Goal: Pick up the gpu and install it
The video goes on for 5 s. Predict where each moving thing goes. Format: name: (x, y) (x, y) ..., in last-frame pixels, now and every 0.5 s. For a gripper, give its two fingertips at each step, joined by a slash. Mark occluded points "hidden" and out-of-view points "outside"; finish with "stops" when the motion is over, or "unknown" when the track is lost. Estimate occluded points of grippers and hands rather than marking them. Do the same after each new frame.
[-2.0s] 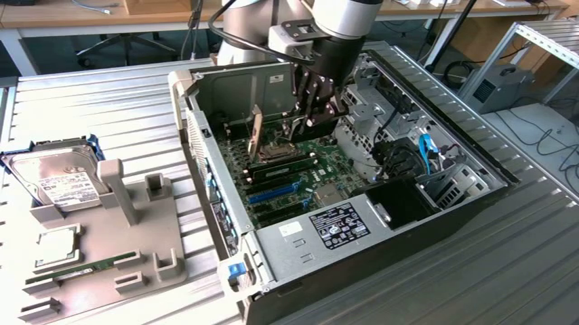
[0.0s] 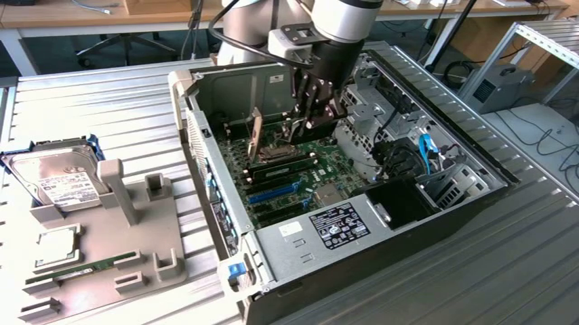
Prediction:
graphics card with metal bracket: (293, 134) (293, 135) (293, 135) (293, 136) (292, 137) (292, 142) (292, 147) (292, 149) stops
gripper: (301, 125)/(305, 132) (301, 126)/(305, 133) (301, 126)/(305, 133) (300, 127)/(305, 134) (300, 128)/(305, 134) (299, 132)/(303, 139) (300, 138)/(305, 145) (299, 141)/(304, 148) stops

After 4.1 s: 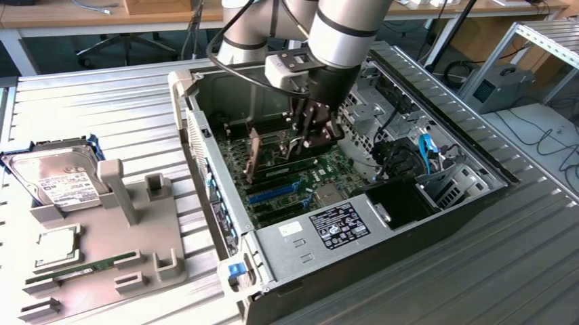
graphics card with metal bracket: (290, 151) (289, 151) (289, 152) (288, 152) (286, 153) (285, 153) (283, 153) (281, 153) (280, 154) stops
gripper: (299, 143)/(303, 150) (297, 143)/(302, 150) (297, 143)/(302, 151) (296, 144)/(300, 151) (294, 144)/(299, 151) (293, 144)/(298, 152) (292, 145)/(296, 152) (290, 145)/(295, 152) (289, 146)/(293, 153) stops

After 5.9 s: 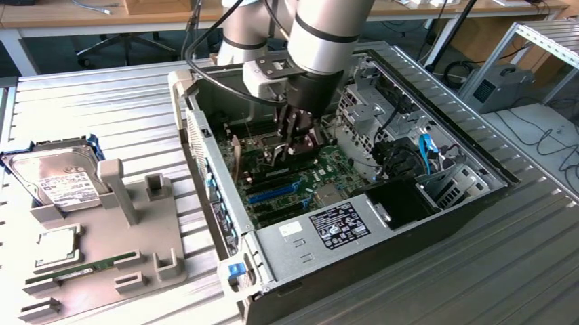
graphics card with metal bracket: (275, 158) (275, 160) (275, 162) (275, 165) (273, 168) (271, 171) (269, 173) (268, 176) (268, 177) stops
gripper: (284, 150)/(289, 158) (285, 153)/(289, 160) (284, 155)/(289, 163) (284, 158)/(288, 165) (283, 161)/(287, 168) (280, 165)/(285, 172) (279, 167)/(283, 175) (278, 169)/(282, 177) stops

